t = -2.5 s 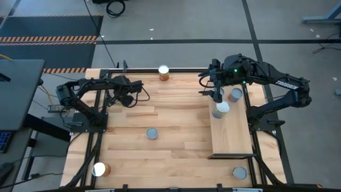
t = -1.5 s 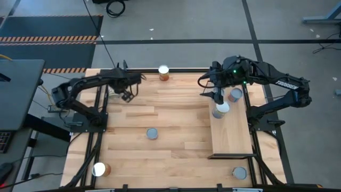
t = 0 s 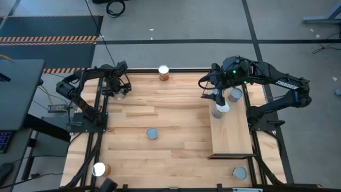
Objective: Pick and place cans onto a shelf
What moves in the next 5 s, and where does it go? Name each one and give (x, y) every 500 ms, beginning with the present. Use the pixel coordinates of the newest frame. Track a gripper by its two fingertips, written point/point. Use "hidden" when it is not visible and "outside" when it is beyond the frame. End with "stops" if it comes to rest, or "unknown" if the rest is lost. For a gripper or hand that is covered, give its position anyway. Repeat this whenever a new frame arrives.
tall can with blue and yellow label: (118, 93) (139, 74) (152, 64) (152, 65) (151, 63) (150, 65) (151, 66) (156, 57) (174, 49) (200, 66) (221, 93)
robot's left gripper: (115, 97)/(125, 95) (146, 85)/(152, 79) (161, 65)/(159, 59) (163, 68)/(160, 63) (163, 69)/(160, 64) (164, 69)/(161, 65) (164, 68)/(161, 65) (165, 69)/(163, 68) (168, 78)/(170, 81) (154, 82)/(160, 86) (148, 85)/(155, 89)
robot's right gripper: (201, 98)/(199, 82) (198, 90)/(196, 73) (172, 71)/(178, 56) (160, 69)/(163, 62) (161, 64)/(161, 64) (161, 64)/(161, 64) (165, 64)/(165, 64) (168, 59)/(168, 59) (188, 42)/(188, 42) (215, 70)/(215, 70) (236, 103)/(236, 103)

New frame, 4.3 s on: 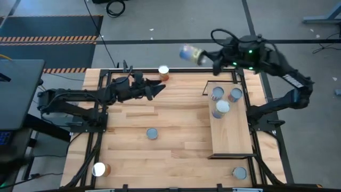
tall can with blue and yellow label: (192, 54) (213, 82) (233, 110) (240, 121) (239, 121) (237, 122) (233, 127) (229, 133) (228, 134) (227, 134) (227, 128)
robot's left gripper: (162, 81)/(166, 85) (148, 84)/(155, 88) (148, 85)/(155, 90) (148, 85)/(155, 90) (148, 83)/(155, 90) (155, 89)/(161, 97) (164, 89)/(171, 98) (164, 87)/(171, 97) (163, 87)/(170, 98) (162, 84)/(169, 95) (161, 82)/(168, 94)
robot's right gripper: (205, 56)/(205, 56) (228, 92)/(228, 92) (247, 115)/(247, 115) (250, 112)/(250, 112) (247, 114)/(247, 114) (245, 116)/(245, 116) (232, 122)/(232, 122) (233, 127)/(233, 125) (233, 129)/(233, 124) (232, 131)/(232, 130) (234, 124)/(234, 124)

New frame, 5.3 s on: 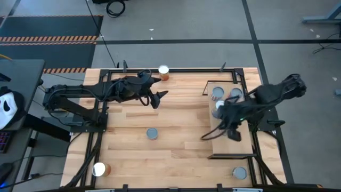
tall can with blue and yellow label: (228, 122) (228, 123) (229, 119) (231, 116) (235, 112) (237, 109) stops
robot's left gripper: (161, 81)/(168, 92) (161, 80)/(168, 91) (161, 80)/(168, 91) (161, 80)/(168, 91) (161, 80)/(169, 91) (161, 80)/(169, 91) (162, 78)/(169, 90) (147, 69)/(155, 79) (150, 73)/(156, 79) (150, 71)/(157, 77) (154, 67)/(160, 74)
robot's right gripper: (219, 129)/(219, 129) (229, 134)/(229, 134) (223, 124)/(223, 124) (228, 122)/(228, 122) (232, 118)/(232, 118) (235, 118)/(235, 117) (222, 101)/(222, 101) (197, 75)/(197, 74) (185, 68)/(185, 68) (165, 82)/(165, 81) (169, 68)/(170, 68)

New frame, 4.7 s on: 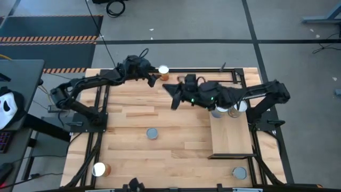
robot's left gripper: (155, 69)/(161, 76) (156, 64)/(161, 72) (162, 65)/(166, 74) (164, 67)/(168, 76) (162, 65)/(168, 73) (165, 66)/(170, 74) (162, 65)/(167, 73) (164, 66)/(169, 73) (163, 63)/(169, 70) (163, 65)/(170, 72) (160, 63)/(168, 69)
robot's right gripper: (163, 83)/(163, 83) (174, 59)/(175, 59) (178, 51)/(184, 47) (178, 53)/(187, 47) (179, 53)/(188, 48) (179, 54)/(188, 49) (179, 57)/(188, 52) (179, 58)/(188, 53) (179, 58)/(188, 53) (178, 59)/(187, 55) (178, 62)/(187, 57)

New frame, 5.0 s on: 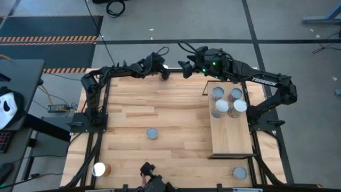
tall can with red and orange label: (164, 73) (165, 75) (169, 84) (181, 104) (187, 122) (190, 127) (191, 125) (199, 128) (208, 134) (218, 141) (222, 143)
robot's left gripper: (160, 63)/(168, 69) (164, 71)/(171, 77) (170, 78)/(173, 87) (180, 98)/(182, 111) (186, 115)/(187, 129) (189, 118)/(191, 132) (189, 119)/(191, 133) (187, 121)/(187, 138) (179, 117)/(178, 132) (177, 105)/(180, 115) (180, 103)/(185, 112)
robot's right gripper: (178, 62)/(187, 57) (178, 63)/(187, 57) (194, 61)/(200, 53) (210, 84)/(213, 75) (200, 130)/(196, 113) (188, 141)/(186, 123) (186, 133)/(185, 118) (195, 136)/(194, 122) (219, 153)/(214, 140) (225, 155)/(218, 143) (222, 151)/(215, 137)

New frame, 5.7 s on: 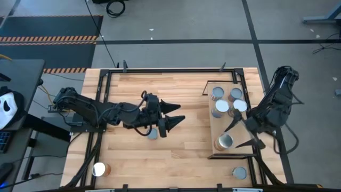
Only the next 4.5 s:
tall can with red and orange label: (223, 142) (223, 142) (223, 137) (222, 127) stops
robot's left gripper: (180, 106)/(185, 116) (182, 109)/(186, 120) (184, 114)/(187, 125) (185, 115)/(187, 127) (185, 116)/(187, 128) (183, 119)/(186, 131) stops
robot's right gripper: (235, 148)/(225, 132) (229, 145)/(227, 142) (226, 137)/(225, 136) (225, 127)/(225, 126) (222, 126)/(222, 125) stops

